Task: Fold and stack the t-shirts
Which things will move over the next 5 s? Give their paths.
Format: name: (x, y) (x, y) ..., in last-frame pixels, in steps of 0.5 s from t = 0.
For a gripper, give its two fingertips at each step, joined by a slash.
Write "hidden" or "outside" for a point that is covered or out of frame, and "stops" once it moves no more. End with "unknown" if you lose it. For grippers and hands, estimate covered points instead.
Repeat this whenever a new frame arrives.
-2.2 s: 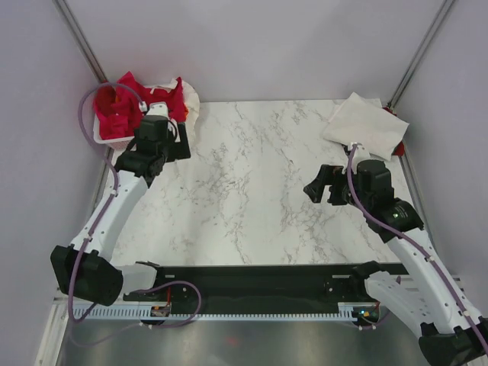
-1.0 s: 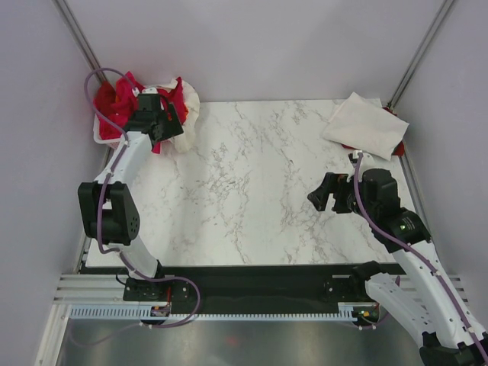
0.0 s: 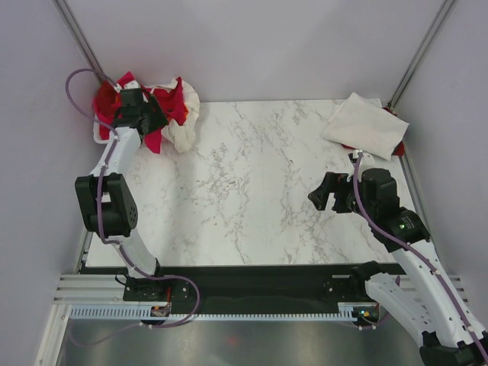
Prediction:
cream t-shirt: (181, 117) (181, 109) (181, 100) (195, 99) (222, 142) (227, 164) (221, 162) (218, 162) (212, 163) (207, 166) (203, 168)
crimson t-shirt: (140, 111) (138, 114) (135, 116) (148, 149) (160, 157) (164, 152) (164, 152) (163, 149) (161, 141) (157, 134) (153, 128)
orange t-shirt: (181, 113) hidden hidden (166, 151) (182, 168) (191, 178) (191, 178) (187, 172) (177, 147) (175, 122) (174, 101)
dark red t-shirt: (111, 101) (111, 101) (111, 101) (130, 117) (165, 110) (179, 103) (179, 103) (179, 103) (181, 102) (191, 99) (198, 96)
white laundry basket: (142, 117) (142, 117) (143, 117) (153, 121) (159, 119) (159, 117) stops
robot's left gripper: (150, 128)/(166, 120) (177, 144)/(196, 139) (186, 100)/(186, 100) outside (207, 125)/(228, 121) (147, 149)/(172, 140) (164, 172)/(187, 167) (181, 169)/(181, 169) (158, 108)/(158, 108) (137, 41)/(137, 41) (135, 111)/(155, 102)
robot's right gripper: (309, 195)/(333, 195) (309, 195)/(333, 195) (309, 196)/(333, 195) (309, 196)/(332, 196) (311, 195)/(335, 196) (285, 192)/(306, 191) (251, 176)/(273, 174) (254, 184)/(275, 181) (256, 186)/(277, 183) (265, 198)/(287, 195) (267, 200)/(289, 197)

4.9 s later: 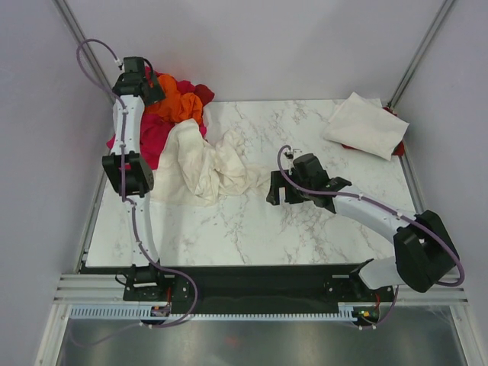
robot's left gripper: (139, 108)/(159, 99) (136, 147)/(154, 136) (144, 156)/(159, 147) (132, 145)/(150, 138) (135, 165)/(155, 153) (151, 200)/(168, 189) (146, 203)/(158, 192) (152, 195)/(152, 195) (155, 192)/(155, 192) (158, 190)/(158, 190) (159, 190)/(159, 190)
robot's right gripper: (268, 199)/(289, 196) (267, 203)/(289, 200) (273, 203)/(295, 200) (280, 206)/(303, 202) (270, 198)/(292, 195) (272, 205)/(293, 201) (273, 207)/(294, 202) (262, 200)/(282, 195) (207, 153)/(221, 149) (203, 167)/(216, 162) (206, 161)/(216, 157)

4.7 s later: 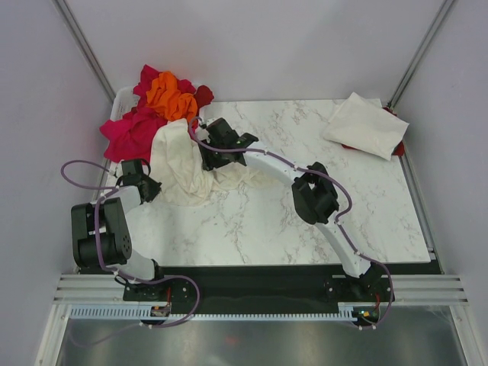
cream t-shirt: (200, 166) (200, 166) (200, 166) (200, 166) (202, 165) (222, 157) (255, 164) (282, 187) (261, 210) (259, 204) (262, 204)
robot's left gripper: (159, 190)/(159, 190) (159, 190)/(159, 190) (159, 190)/(159, 190) (160, 189)/(160, 189) (160, 190)/(160, 190) (160, 166)/(160, 166) (130, 120)/(130, 120) (95, 123)/(95, 123) (123, 104)/(123, 104) (158, 153)/(173, 142) (162, 159)/(180, 149)
robot's right gripper: (205, 167)/(215, 163) (207, 157)/(214, 155) (203, 161)/(215, 156) (206, 161)/(209, 160) (215, 158)/(215, 158) (284, 104)/(284, 104) (377, 95)/(377, 95) outside (419, 85)/(419, 85) (315, 122)/(339, 121) (314, 128)/(340, 132)

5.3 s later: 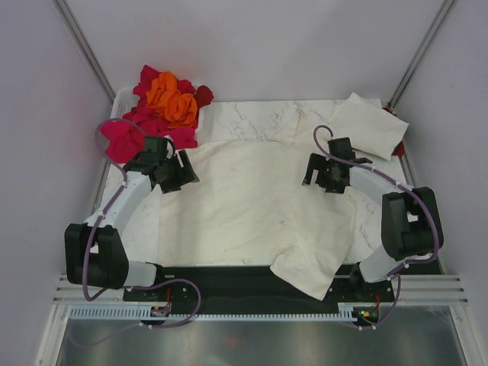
cream t-shirt: (262, 204) (271, 207) stops
robot's left gripper: (180, 187)/(197, 179) (187, 190)/(202, 183) (174, 187)/(191, 183) (169, 199)/(185, 194) (166, 198)/(182, 193) (165, 198)/(182, 193) (165, 198)/(181, 193) (164, 197)/(179, 193) (168, 199)/(182, 194) (191, 192)/(202, 188) (195, 223)/(212, 222)
robot's right gripper: (304, 182)/(326, 189) (326, 184)/(345, 197) (306, 145)/(323, 152) (298, 136)/(310, 141) (296, 140)/(306, 144) (296, 141)/(303, 144) (299, 143)/(299, 143) (260, 108)/(271, 116) (270, 114)/(285, 123) (302, 155)/(323, 161) (287, 227)/(312, 228)

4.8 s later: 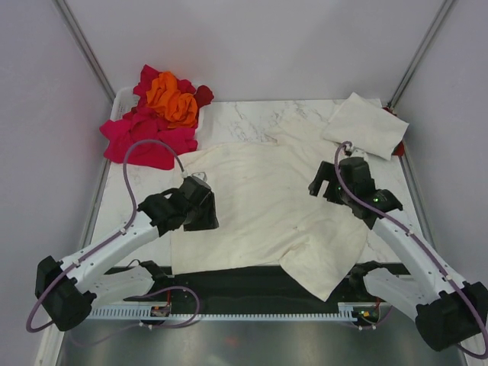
cream t-shirt: (271, 205) (271, 205) (271, 205) (271, 205) (270, 204) (269, 204) (264, 197) (267, 189) stops
robot's left gripper: (203, 225)/(217, 223) (190, 221)/(207, 220) (187, 219)/(204, 218) (188, 219)/(204, 218) (187, 218)/(204, 217) (184, 229)/(201, 226) (184, 254)/(199, 249) (185, 256)/(199, 251) (185, 241)/(199, 234) (177, 223)/(186, 217) (177, 227)/(185, 222)
robot's right gripper: (309, 187)/(333, 194) (302, 280)/(324, 274) (306, 286)/(326, 278) (301, 293)/(317, 286) (303, 291)/(305, 290) (305, 282)/(305, 282) (301, 205)/(301, 205) (338, 188)/(338, 188) (338, 192)/(338, 192) (334, 193)/(334, 193) (331, 192)/(331, 192)

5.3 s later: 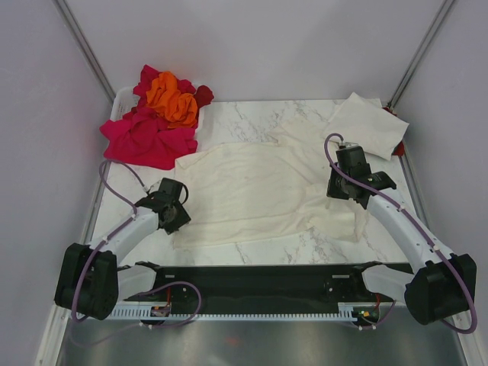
robot's left gripper: (177, 228)/(186, 222) (183, 223)/(183, 223) (187, 220)/(187, 220) (191, 221)/(191, 221) (191, 227)/(195, 224) (194, 233)/(199, 230) (191, 233)/(196, 230) (191, 232)/(196, 229) (194, 230)/(194, 230) (197, 228)/(197, 228) (192, 216)/(192, 216)
robot's right gripper: (330, 192)/(330, 192) (330, 192)/(330, 192) (329, 192)/(329, 192) (336, 194)/(336, 194) (336, 190)/(336, 190) (332, 195)/(332, 195) (337, 190)/(337, 190) (337, 191)/(337, 191) (337, 191)/(337, 191) (341, 194)/(341, 194) (345, 172)/(345, 172)

